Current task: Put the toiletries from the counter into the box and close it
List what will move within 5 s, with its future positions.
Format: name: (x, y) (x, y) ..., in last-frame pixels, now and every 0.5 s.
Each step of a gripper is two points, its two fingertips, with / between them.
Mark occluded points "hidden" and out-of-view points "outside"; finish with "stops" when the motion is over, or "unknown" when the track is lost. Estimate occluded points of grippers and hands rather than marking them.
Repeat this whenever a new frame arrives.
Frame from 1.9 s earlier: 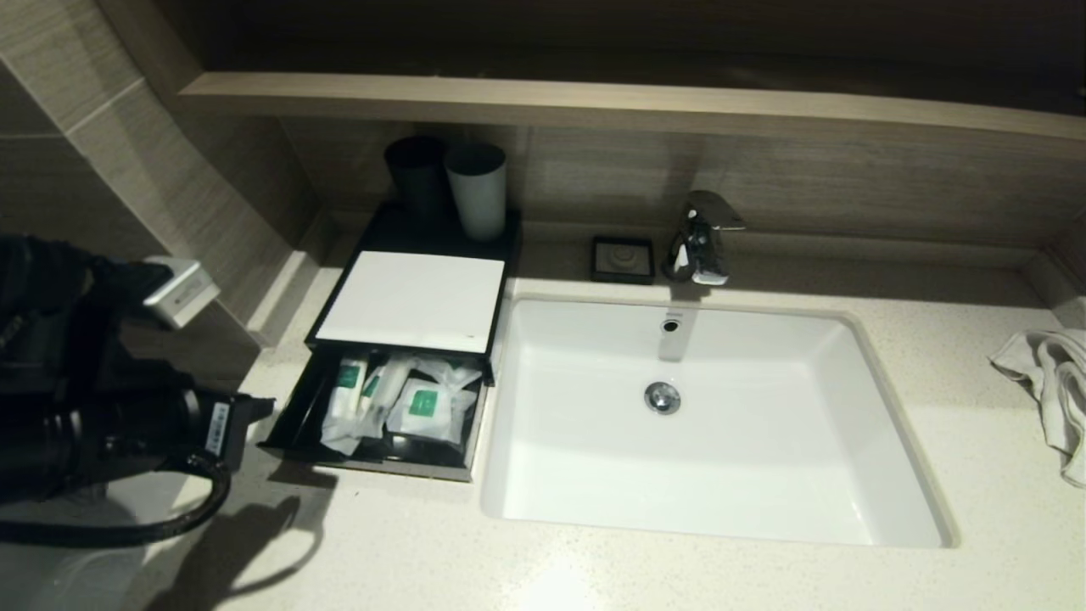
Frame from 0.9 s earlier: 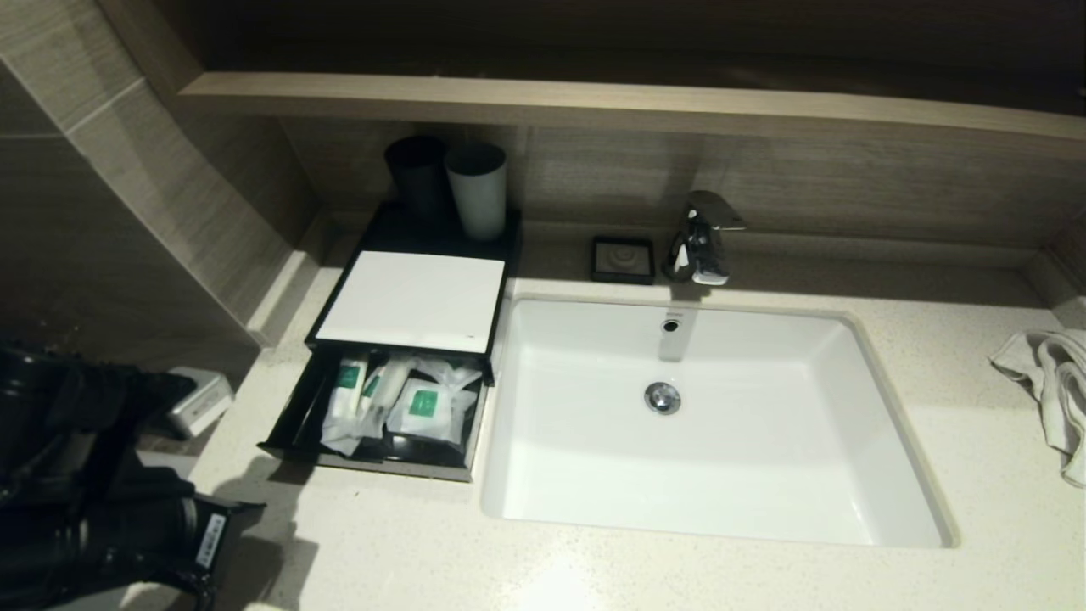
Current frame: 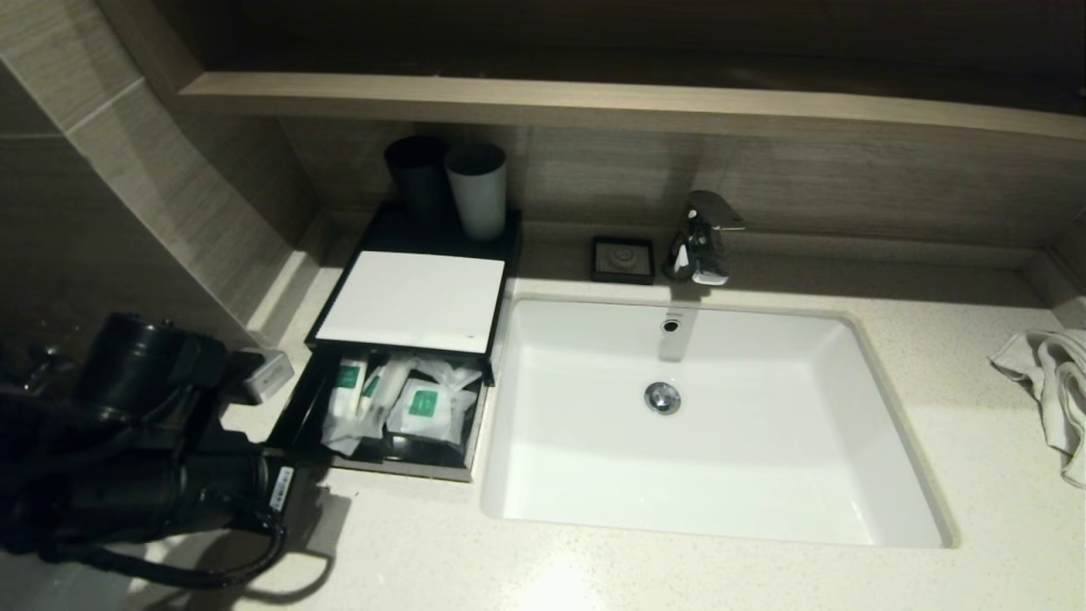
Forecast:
black box drawer: (382, 411) (383, 408) (387, 397) (393, 379) (398, 363) (403, 349) (406, 340) stops
robot's left gripper: (305, 479)/(307, 479) (321, 459)/(323, 459) (339, 450)/(341, 451) (359, 428)/(361, 428) (369, 409)/(371, 410) (374, 391)/(376, 391) (380, 375)/(382, 375) (380, 367)/(382, 367) (354, 374)/(356, 374) (322, 390)/(324, 391) (227, 415)/(229, 415)

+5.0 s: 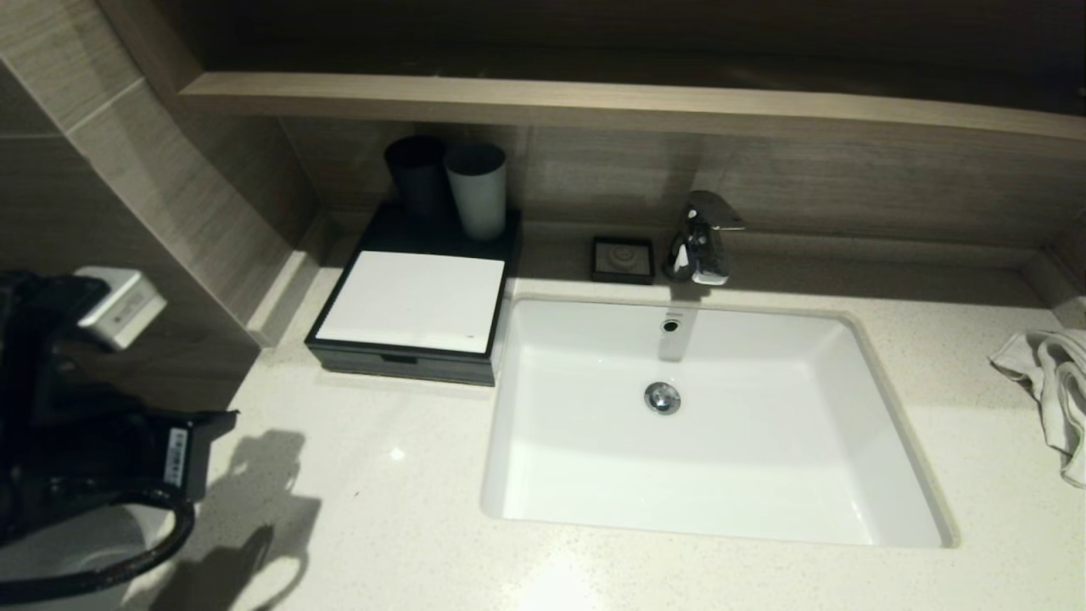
robot's left gripper: (227, 415)/(229, 415) (128, 444)/(132, 445) outside outside outside outside outside outside outside stops

